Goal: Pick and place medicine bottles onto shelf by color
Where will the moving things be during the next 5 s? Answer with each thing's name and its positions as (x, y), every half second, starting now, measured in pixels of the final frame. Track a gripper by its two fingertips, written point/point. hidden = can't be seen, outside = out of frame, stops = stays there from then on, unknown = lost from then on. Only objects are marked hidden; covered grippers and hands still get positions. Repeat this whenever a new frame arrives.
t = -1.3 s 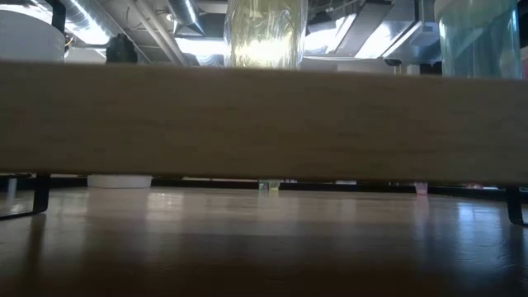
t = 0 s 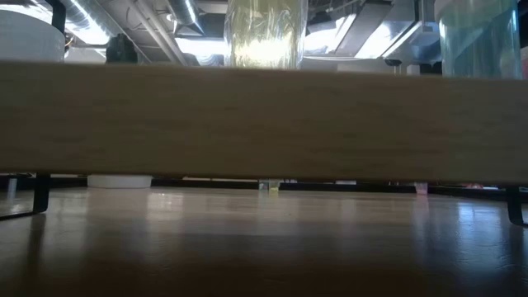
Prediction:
black robot gripper: outside outside outside outside outside outside outside outside outside (161, 33)/(182, 31) (206, 99)/(226, 99)

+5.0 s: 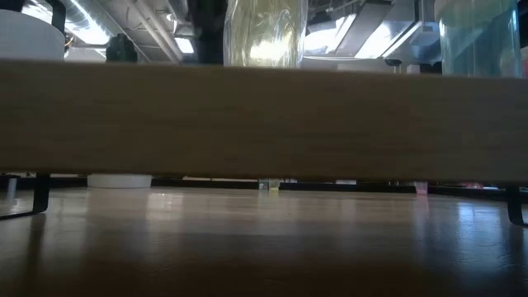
black robot gripper: (206, 99)/(226, 99) (222, 130)/(241, 130) (228, 153)/(247, 153) (221, 161)/(240, 161) (221, 165)/(241, 165) (222, 168)/(243, 168) (221, 162)/(247, 162) (220, 151)/(254, 151) (220, 140)/(260, 140) (223, 132)/(262, 132) (223, 135)/(262, 135)

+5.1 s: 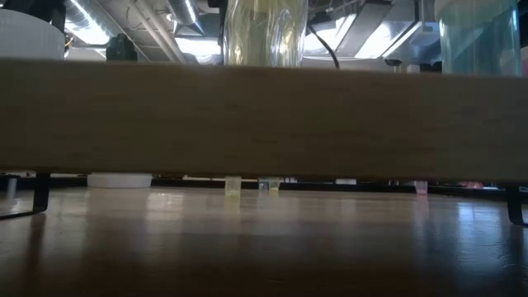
yellow medicine bottle: (233, 179) (233, 179) (233, 179) (232, 179) (232, 179) (231, 179) hidden hidden hidden hidden (187, 57)
black robot gripper: (223, 135)/(262, 135) (219, 150)/(259, 150) (217, 160)/(255, 160) (216, 167)/(251, 167) (218, 167)/(247, 167) (221, 167)/(242, 167) (220, 153)/(240, 153) (213, 131)/(233, 131) (196, 107)/(217, 107) (183, 78)/(202, 81) (173, 53)/(190, 60)

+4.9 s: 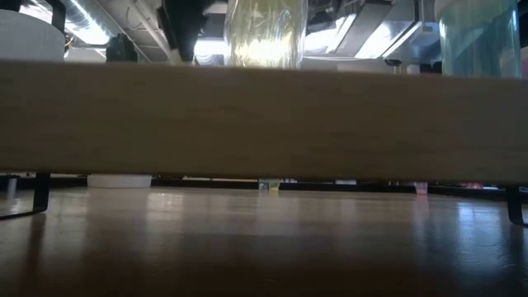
yellow medicine bottle: (182, 64) (209, 30) (230, 3) (225, 11) (225, 17) (224, 24) (208, 45) (206, 55) (203, 66) (202, 70) (203, 71)
black robot gripper: (173, 53)/(190, 60) outside outside outside outside outside (183, 24)/(215, 26) (185, 34)/(212, 36) (186, 45)/(208, 47) (184, 49)/(207, 48) (179, 47)/(208, 43)

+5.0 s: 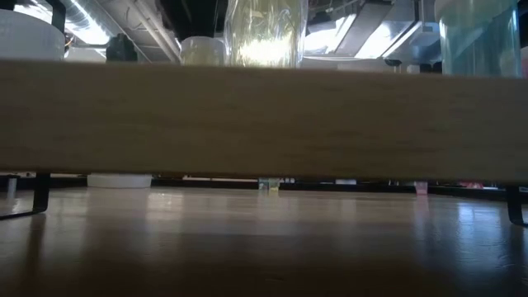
yellow medicine bottle: (203, 71) (206, 71) (209, 72) (215, 72) (235, 73) (247, 73) stops
black robot gripper: (179, 47)/(208, 43) (169, 61)/(196, 59) (160, 75)/(185, 75) (157, 87)/(181, 89) (183, 92)/(206, 93) (199, 88)/(221, 89) (213, 82)/(235, 83) (223, 93)/(245, 94) (225, 92)/(247, 94) (223, 88)/(245, 90) (216, 87)/(238, 89)

